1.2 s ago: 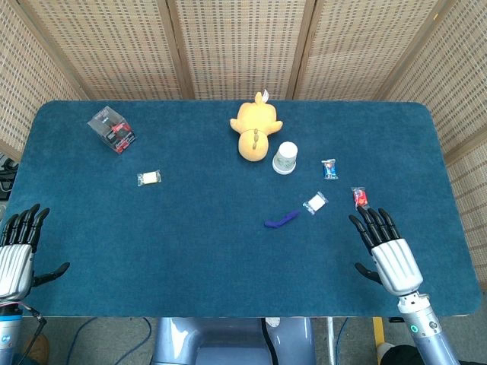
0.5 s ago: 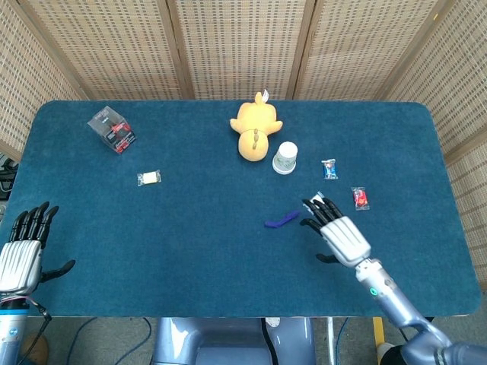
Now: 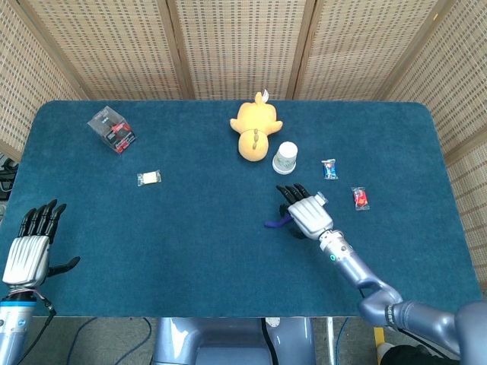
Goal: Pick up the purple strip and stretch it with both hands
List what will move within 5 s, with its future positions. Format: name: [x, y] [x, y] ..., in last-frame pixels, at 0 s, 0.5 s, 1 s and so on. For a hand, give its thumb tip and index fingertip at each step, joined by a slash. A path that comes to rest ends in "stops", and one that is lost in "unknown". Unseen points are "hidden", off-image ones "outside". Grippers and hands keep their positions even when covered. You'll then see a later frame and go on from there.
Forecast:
purple strip: [282, 221] [282, 221] [282, 221] [282, 220] [281, 219] [278, 218] [268, 217] [252, 214] [238, 213] [234, 215] [235, 216]
left robot hand: [79, 259]/[65, 205] [81, 257]/[68, 204] [82, 258]/[69, 204] [83, 258]/[70, 205] [83, 258]/[71, 205] [85, 259]/[73, 205] [94, 255]/[88, 202] [135, 239]/[144, 191] [190, 228]/[206, 195] [219, 223]/[228, 205] [224, 220]/[228, 209]
right robot hand: [291, 230]/[282, 215] [282, 227]/[275, 217] [285, 224]/[279, 215] [284, 222]/[280, 216] [284, 221]/[281, 216] [280, 221]/[278, 215] [271, 220]/[269, 214] [256, 217]/[254, 212] [242, 216]/[240, 211] [237, 218]/[236, 212] [238, 218]/[236, 214]

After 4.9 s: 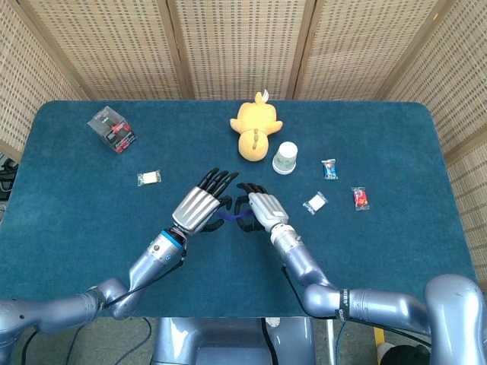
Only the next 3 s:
purple strip: [234, 216] [236, 217] [238, 217] [240, 217] [240, 214] [238, 204] [228, 194]
left robot hand: [224, 221]/[228, 208] [224, 218]/[226, 212] [225, 217]/[227, 213] [227, 217]/[228, 213] [223, 212]/[224, 208] [205, 195]/[205, 190] [177, 175]/[177, 170]
right robot hand: [237, 218]/[236, 214] [239, 219]/[238, 214] [240, 220]/[240, 215] [242, 221]/[240, 215] [246, 218]/[245, 213] [256, 214]/[256, 209] [266, 213]/[265, 208]

